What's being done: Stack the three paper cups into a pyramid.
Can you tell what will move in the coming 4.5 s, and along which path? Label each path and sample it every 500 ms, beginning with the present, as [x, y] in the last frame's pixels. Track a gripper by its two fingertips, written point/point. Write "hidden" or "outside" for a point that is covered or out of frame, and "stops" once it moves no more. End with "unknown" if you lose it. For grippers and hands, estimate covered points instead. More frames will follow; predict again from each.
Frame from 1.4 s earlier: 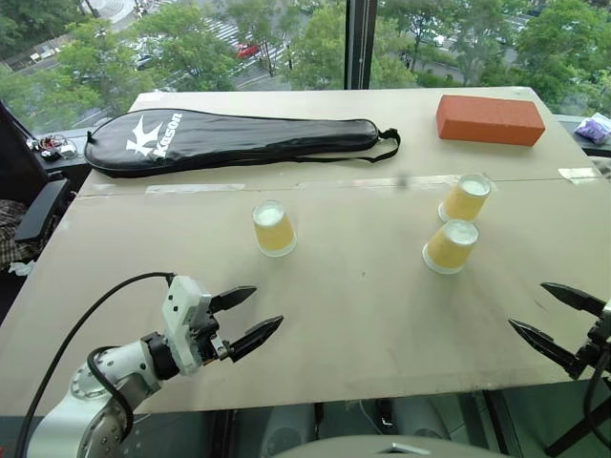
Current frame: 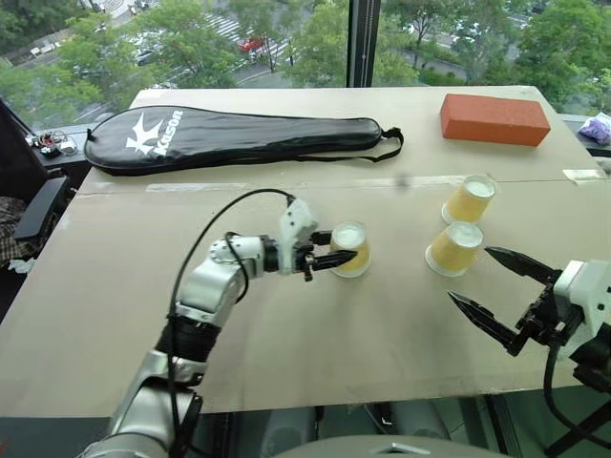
yellow paper cup: [451, 247] [453, 241] [439, 236] [393, 256] [386, 248] stops
yellow paper cup: [464, 200] [464, 200] [464, 200] [464, 200] [464, 200] [464, 200] [460, 199] [451, 186] [383, 200] [373, 209]
left gripper: [349, 235]/[358, 253] [330, 232]/[346, 261] [304, 250]/[325, 283] [279, 274]/[300, 308] [275, 276]/[297, 314] [284, 262]/[305, 303] [311, 240]/[331, 291] [302, 242]/[326, 287] [278, 265]/[302, 305] [275, 272]/[299, 313]
right gripper: [484, 248]/[447, 291] [479, 231]/[447, 262] [453, 229]/[437, 244] [406, 248]/[395, 264] [397, 239]/[387, 256] [440, 196]/[416, 236] [475, 186]/[446, 200] [465, 164]/[438, 181] [394, 167]/[371, 201] [379, 177]/[357, 228]

